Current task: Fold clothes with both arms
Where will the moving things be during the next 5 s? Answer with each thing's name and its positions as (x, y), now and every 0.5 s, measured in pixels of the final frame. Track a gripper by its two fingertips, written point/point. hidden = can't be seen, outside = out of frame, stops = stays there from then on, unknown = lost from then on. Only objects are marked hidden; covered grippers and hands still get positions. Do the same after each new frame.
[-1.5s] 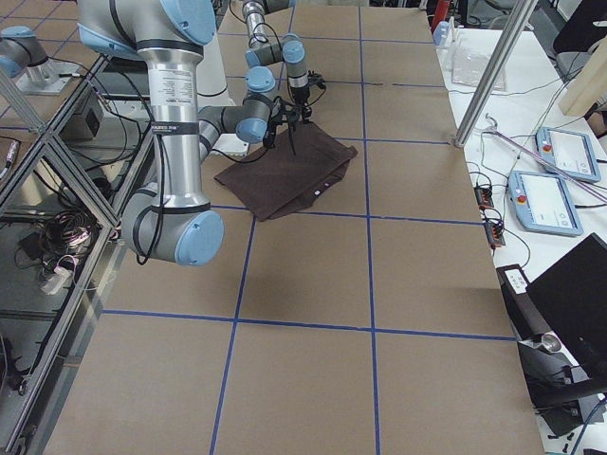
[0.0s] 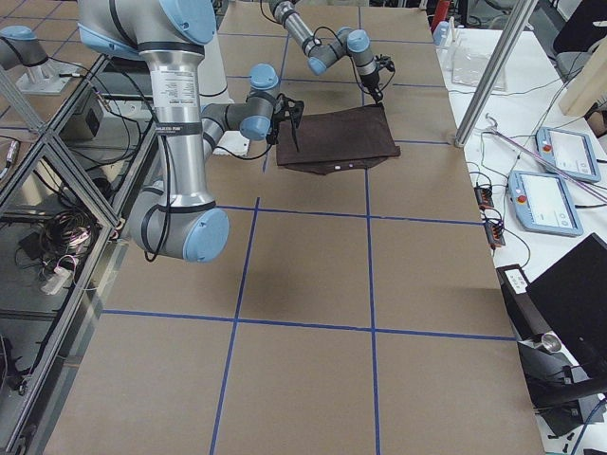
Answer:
robot's left gripper: (378, 106)/(379, 107) (394, 113)/(395, 113) (396, 105)/(399, 112) (379, 89)/(382, 99) (369, 80)/(372, 90) (368, 80)/(371, 89) (368, 80)/(371, 89) (368, 80)/(371, 89) (368, 80)/(371, 90) (365, 83)/(368, 92) (348, 90)/(351, 98)
robot's right gripper: (282, 122)/(276, 143) (285, 123)/(279, 143) (295, 127)/(289, 147) (302, 134)/(298, 151) (306, 138)/(302, 152) (300, 142)/(296, 155) (297, 146)/(293, 158) (298, 150)/(294, 161) (300, 157)/(297, 168) (297, 175)/(295, 186) (302, 154)/(300, 167)

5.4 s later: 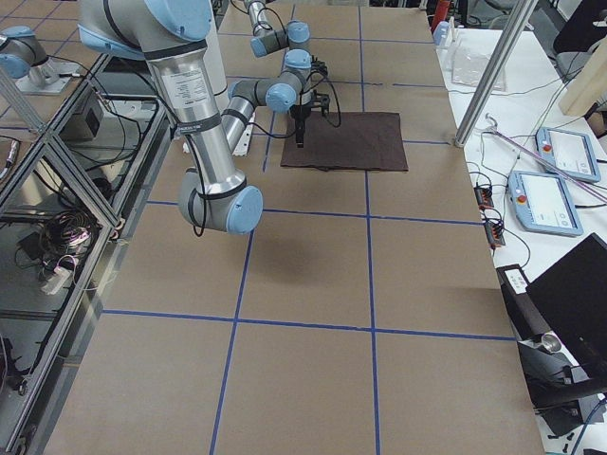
robot's left gripper: (302, 104)/(309, 112) (283, 112)/(291, 121) (284, 110)/(291, 119) (285, 108)/(293, 116) (287, 108)/(295, 117) (288, 110)/(295, 118) (290, 114)/(292, 116) (293, 112)/(293, 113) (297, 109)/(297, 110) stops
robot's right gripper: (301, 131)/(301, 148) (302, 126)/(301, 143) (302, 126)/(301, 143) (302, 126)/(301, 143) (302, 127)/(301, 144) (302, 127)/(301, 144) (302, 127)/(301, 144) (302, 128)/(300, 145) (298, 131)/(287, 146) (301, 141)/(286, 153) (298, 147)/(283, 158)

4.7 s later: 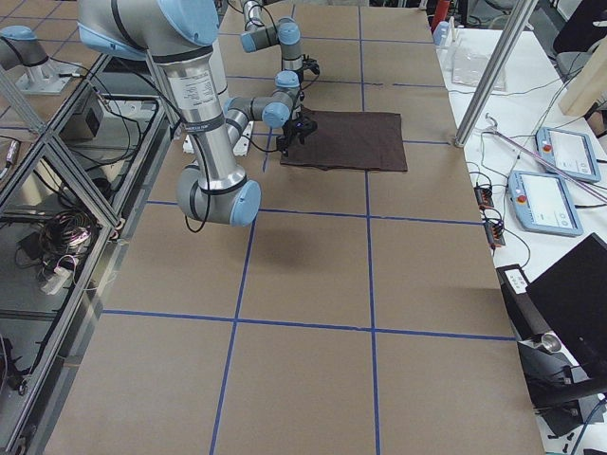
dark brown shirt: (345, 141) (345, 141) (345, 140) (345, 140) (345, 140) (345, 140) (342, 139) (339, 136) (336, 134) stops
robot's left gripper: (298, 109)/(298, 109) (299, 108)/(300, 108) (300, 108)/(300, 108) (300, 108)/(300, 108) (300, 108)/(300, 108) (300, 108)/(300, 108) (300, 107)/(300, 107) (289, 100)/(289, 100) (270, 91)/(270, 91) (284, 87)/(284, 88) (316, 89)/(316, 90)
robot's right gripper: (301, 145)/(286, 156) (296, 149)/(281, 160) (294, 151)/(280, 161) (293, 152)/(281, 161) (293, 151)/(283, 159) (292, 154)/(290, 155) (293, 149)/(292, 150) (288, 137)/(287, 138) (277, 128)/(276, 128) (292, 125)/(291, 126) (326, 127)/(326, 128)

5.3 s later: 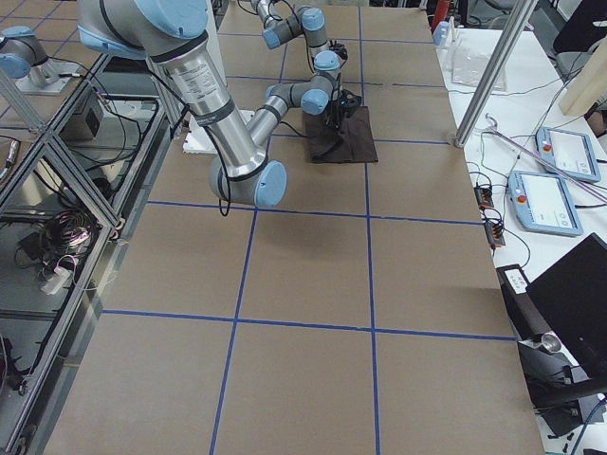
dark brown shirt: (340, 132) (344, 133) (348, 134) stops
robot's left gripper: (329, 97)/(329, 97) (348, 98)/(348, 98) (377, 93)/(381, 99) (382, 79)/(388, 89) (381, 47)/(381, 57) (381, 6)/(376, 18) outside/(363, 8) outside/(356, 9) outside outside outside
robot's right gripper: (339, 129)/(338, 130) (359, 132)/(358, 133) (393, 134)/(385, 143) (408, 138)/(397, 153) (416, 178)/(410, 197) (416, 243)/(417, 269) (377, 282)/(382, 314) (363, 276)/(368, 308) (346, 263)/(348, 295) (334, 284)/(335, 318) (333, 289)/(334, 323)

